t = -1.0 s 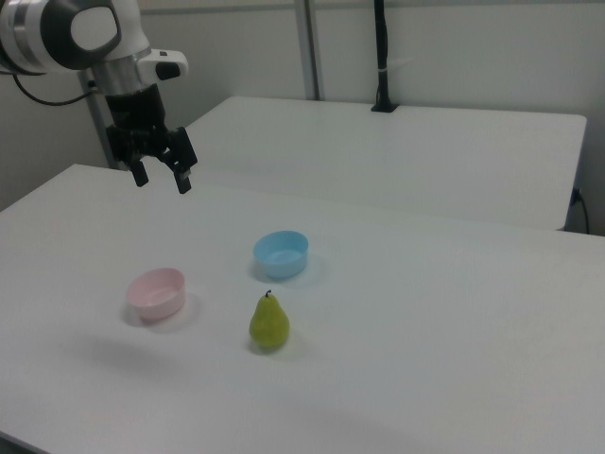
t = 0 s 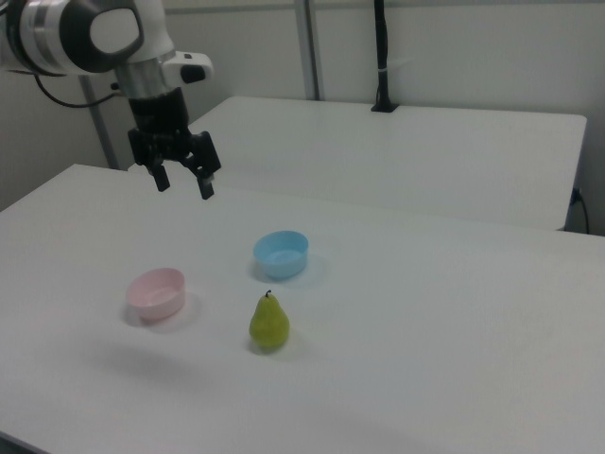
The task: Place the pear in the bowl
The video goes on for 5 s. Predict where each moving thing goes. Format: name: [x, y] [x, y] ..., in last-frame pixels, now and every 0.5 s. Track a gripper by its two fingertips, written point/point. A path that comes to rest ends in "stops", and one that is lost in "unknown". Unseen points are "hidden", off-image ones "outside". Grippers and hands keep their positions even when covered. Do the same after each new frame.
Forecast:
green pear: [269, 323] [269, 323] [269, 323] [269, 323] [270, 322] [258, 314] [216, 288] [174, 262] [154, 258] [155, 272] [155, 285]
gripper: [206, 196]/[167, 189] [253, 218]/[209, 213] [274, 279]/[232, 272] [286, 316]/[245, 308] [286, 329]/[255, 323] [284, 320]/[256, 316] [258, 277]/[230, 273] [191, 254]/[166, 251] [162, 262]/[139, 259] [164, 277]/[142, 274] [167, 290]/[144, 287]

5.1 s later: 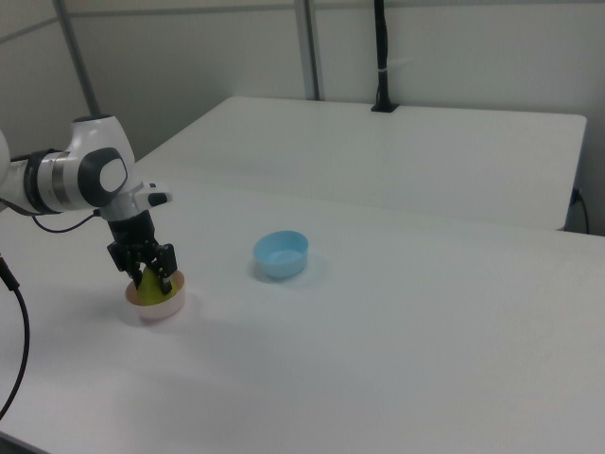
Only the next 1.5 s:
gripper: [167, 291]/[144, 288] [171, 280]/[137, 275] [177, 229]/[140, 225] [206, 193]/[166, 189]

